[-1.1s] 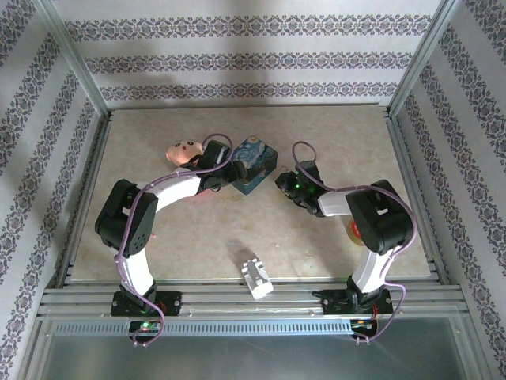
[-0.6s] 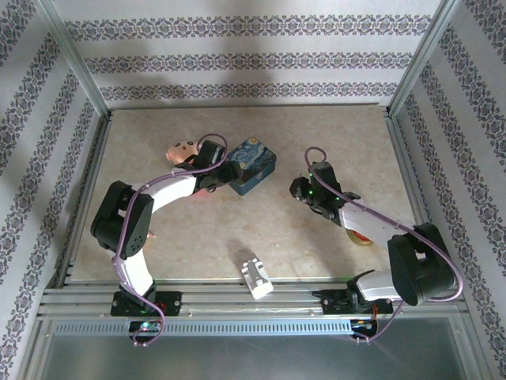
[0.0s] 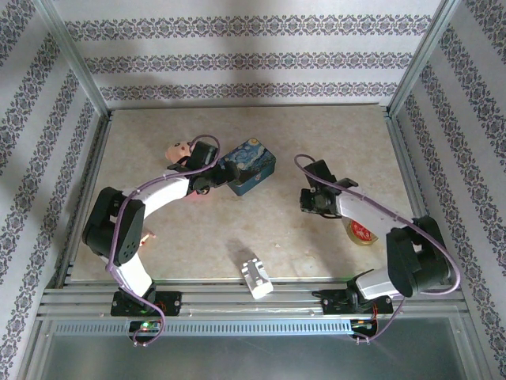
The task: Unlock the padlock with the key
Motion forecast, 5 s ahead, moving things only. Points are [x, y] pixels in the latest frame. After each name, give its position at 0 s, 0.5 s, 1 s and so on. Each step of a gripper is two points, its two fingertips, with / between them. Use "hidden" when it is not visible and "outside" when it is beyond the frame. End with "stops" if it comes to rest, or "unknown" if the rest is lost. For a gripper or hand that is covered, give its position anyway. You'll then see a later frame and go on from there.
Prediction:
blue painted tin box: [248, 166] [248, 166] [248, 166] [248, 166] [248, 166] [251, 168] [253, 173] [252, 179] stops
robot's left gripper: [210, 183]/[233, 174] [210, 185]/[233, 176] [211, 186]/[234, 177] [219, 183]/[238, 174] [222, 176]/[239, 168] [226, 171]/[237, 166] [227, 175]/[238, 171] [214, 170]/[237, 161] [149, 184]/[178, 176] [135, 187]/[165, 181] [134, 187]/[163, 183]
robot's right gripper: [307, 205]/[312, 205] [307, 209]/[312, 208] [299, 209]/[318, 208] [288, 169]/[305, 170] [268, 150]/[279, 151] [269, 157]/[274, 158] [273, 177]/[278, 178] [280, 173]/[294, 176] [321, 180]/[349, 186] [350, 182]/[379, 194] [349, 186]/[379, 194]

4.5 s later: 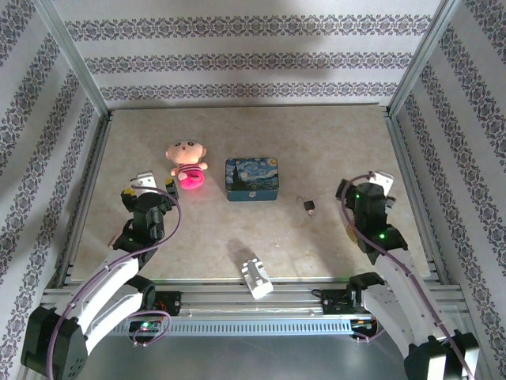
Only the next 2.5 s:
robot's left gripper: [135, 187]/[166, 181] [134, 187]/[163, 183] [147, 184]/[175, 184] [151, 173]/[177, 174] stops
robot's right gripper: [349, 182]/[378, 194] [349, 186]/[379, 194] [340, 174]/[368, 179] [333, 176]/[361, 179] [328, 172]/[355, 172] [326, 172]/[353, 172]

